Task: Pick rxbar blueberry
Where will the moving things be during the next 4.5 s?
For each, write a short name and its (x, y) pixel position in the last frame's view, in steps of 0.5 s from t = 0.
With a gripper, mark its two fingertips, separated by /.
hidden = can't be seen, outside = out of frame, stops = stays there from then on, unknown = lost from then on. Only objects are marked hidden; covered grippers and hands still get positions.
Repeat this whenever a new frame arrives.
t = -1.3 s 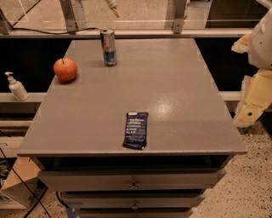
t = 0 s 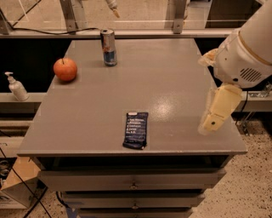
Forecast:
dark blue RXBAR snack bar: (136, 130) (136, 130) (136, 130) (136, 130) (136, 130) (136, 130) (136, 131) (136, 131) (136, 131) (139, 114)
robot gripper: (200, 62)/(203, 131) (184, 69)/(185, 134) (167, 77)/(167, 139) (149, 85)/(149, 145) (131, 93)/(131, 151) (133, 99)/(131, 154) (131, 106)/(129, 149) (128, 113)/(126, 143) (126, 118)/(126, 142) (130, 98)/(130, 125)

